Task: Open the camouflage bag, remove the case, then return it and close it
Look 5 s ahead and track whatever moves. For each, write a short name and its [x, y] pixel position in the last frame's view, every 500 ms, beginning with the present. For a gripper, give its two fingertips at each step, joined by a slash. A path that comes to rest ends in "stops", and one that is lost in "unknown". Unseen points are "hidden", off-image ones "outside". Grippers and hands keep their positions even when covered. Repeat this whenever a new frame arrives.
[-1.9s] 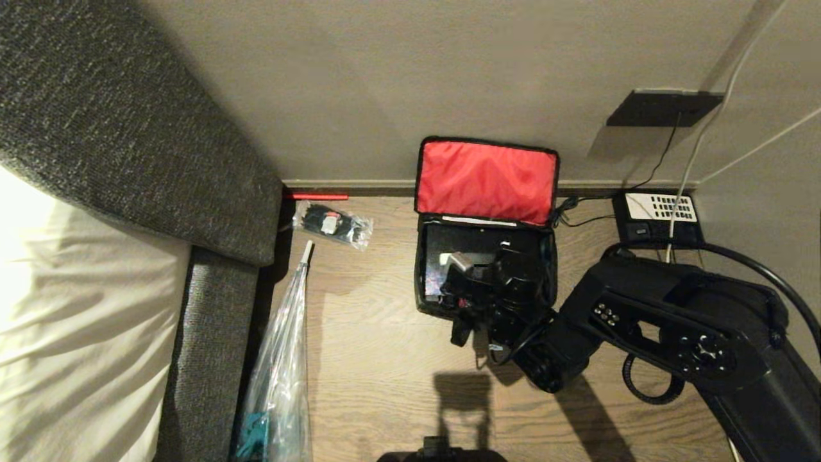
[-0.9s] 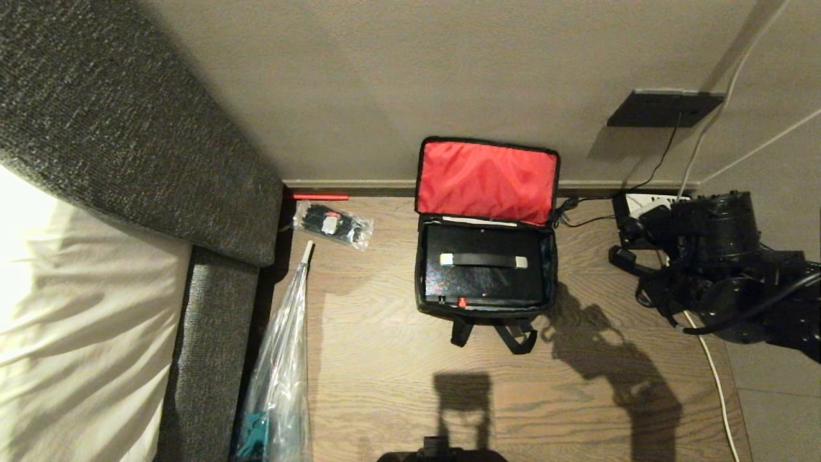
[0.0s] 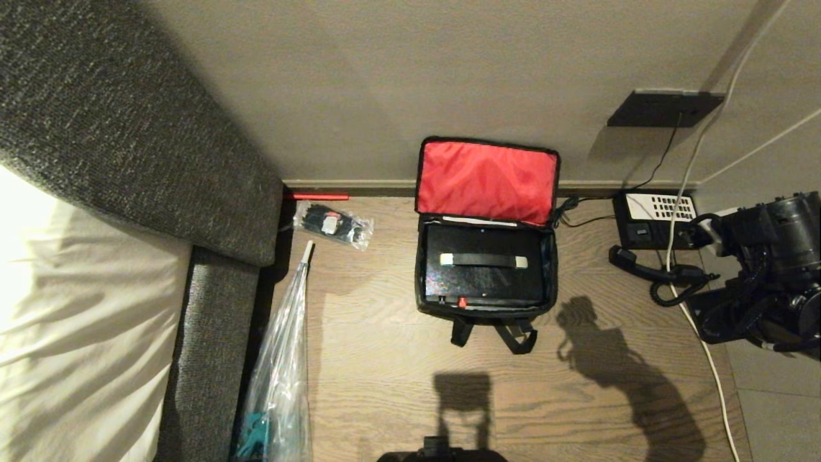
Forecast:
robot's right gripper: [718, 296]/[720, 296] [718, 296]/[720, 296] [719, 295]/[721, 295] [719, 297]/[721, 297] [719, 296]/[721, 295] [702, 296]/[704, 295] [592, 264]/[593, 263] [489, 271]/[498, 254] [477, 268]/[485, 235] [479, 279]/[483, 243] [484, 274]/[491, 239]

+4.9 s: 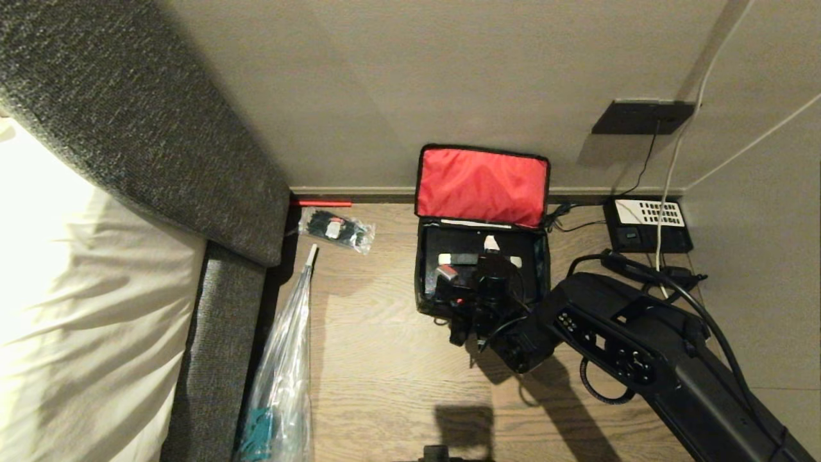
camouflage bag with red-lined lid: [482, 236] [482, 236] [482, 236] [482, 236] [482, 236] [482, 236] [481, 235] [479, 233] [473, 232] [464, 230] [461, 228]
black case with handle: [481, 266] [481, 266] [481, 266] [481, 266] [481, 266] [481, 266] [480, 263] [478, 260] [472, 258] [465, 253] [465, 244]
robot's right gripper: [484, 275]/[490, 239] [485, 273]/[492, 238] [482, 264]/[491, 230] [481, 258]/[492, 225] [482, 258]/[492, 225] [484, 252]/[489, 235] [488, 242]/[489, 239] [484, 237]/[485, 234] [474, 232]/[475, 229] [466, 225]/[467, 221] [464, 212]/[465, 208]

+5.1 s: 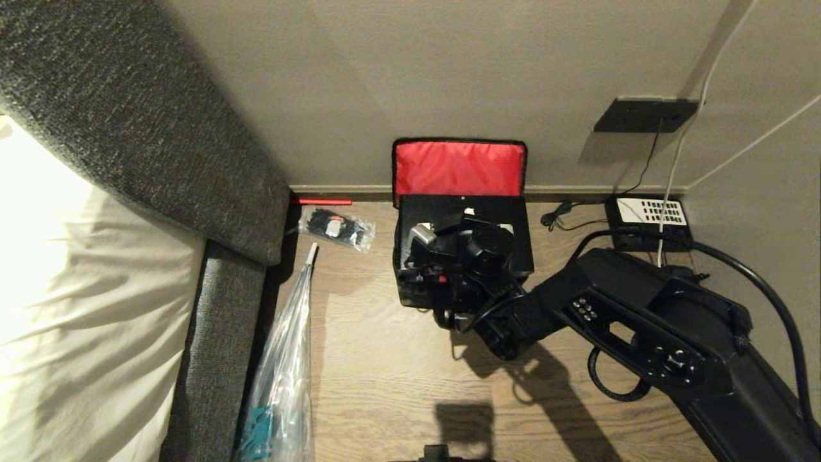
black case with handle: [466, 241] [473, 230] [491, 220] [530, 213] [584, 205] [618, 210] [627, 221] [626, 235] [622, 248] [614, 258] [606, 268]
robot's right gripper: [465, 207]/[466, 204] [474, 193]/[476, 189] [493, 179]/[495, 174] [543, 169]/[545, 164] [612, 159]/[615, 154] [656, 161]/[660, 156] [682, 175]/[686, 171] [678, 196]/[681, 191] [661, 211]/[664, 207] [640, 232]/[643, 228] [632, 249]/[632, 248]

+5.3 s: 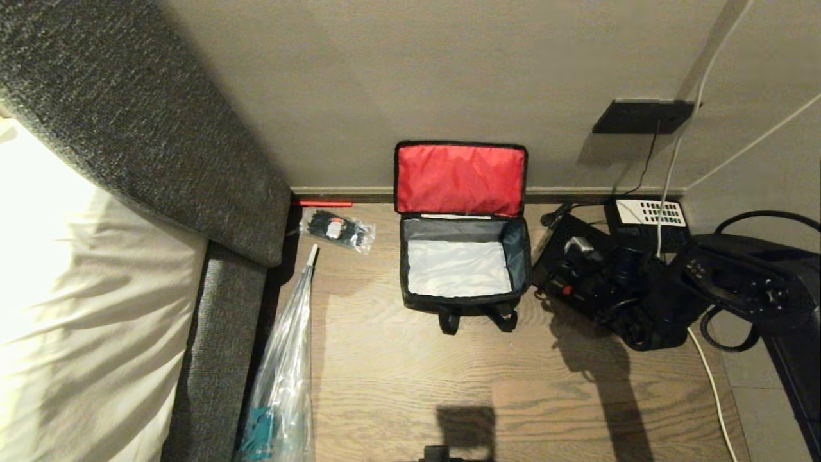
robot's right gripper: [637, 249]/[638, 248] [690, 253]/[691, 252] [740, 292]/[741, 291] [735, 335]/[737, 334] [747, 340]/[749, 339] [763, 347]/[765, 345] [702, 336]/[728, 303] [634, 272]/[664, 235] [628, 262]/[649, 222] [618, 268]/[643, 231] [609, 276]/[640, 243]

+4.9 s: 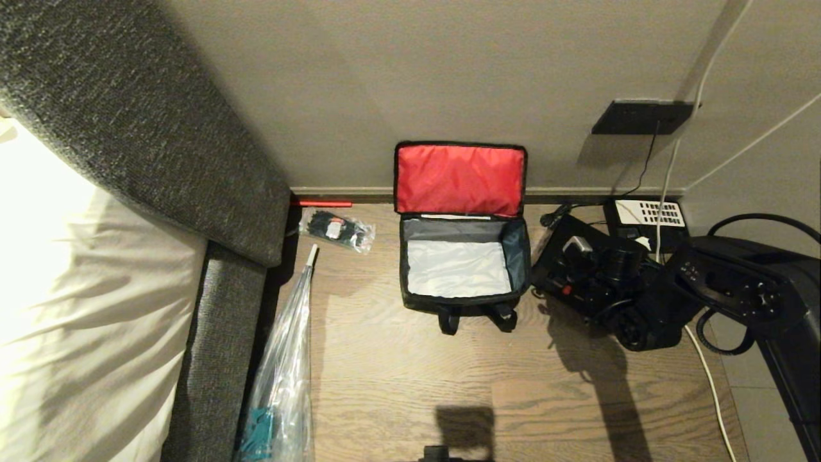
black case with handle: [600, 275] [600, 275] [600, 275] [600, 275] [600, 274] [599, 274] [599, 273] [600, 273] [601, 270] [603, 261] [606, 250]
robot's right gripper: [612, 272]/[642, 239] [599, 275]/[629, 244] [595, 278]/[624, 248] [603, 274]/[632, 245] [608, 269]/[638, 241] [608, 267]/[638, 240] [608, 269]/[635, 244] [614, 266]/[625, 257] [616, 260]/[619, 258] [624, 240]/[626, 237] [630, 217]/[632, 214]

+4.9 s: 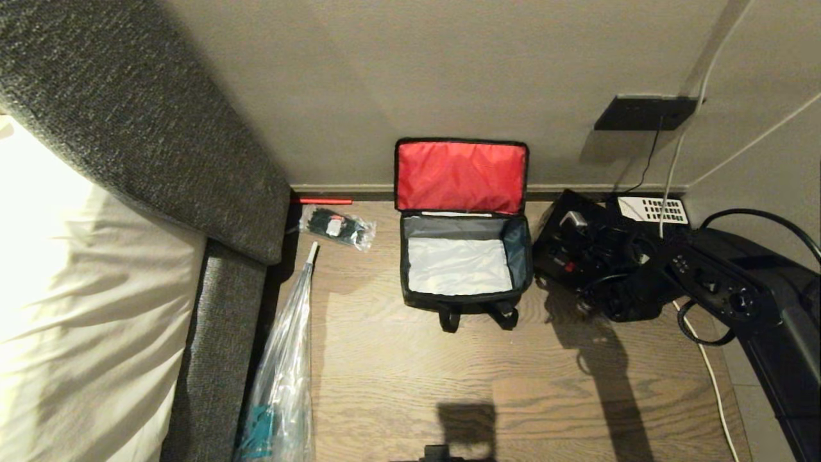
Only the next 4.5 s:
black case with handle: [604, 254] [611, 237] [622, 214] [603, 200] [584, 193] [564, 192] [542, 200] [513, 212] [495, 223] [493, 230]
robot's right gripper: [630, 222]/[632, 220] [641, 202]/[644, 199] [660, 166]/[663, 163] [641, 150]/[645, 146] [607, 143]/[610, 139] [596, 139]/[599, 135] [561, 146]/[564, 141] [522, 163]/[524, 158] [505, 178]/[507, 173] [489, 185]/[491, 181]

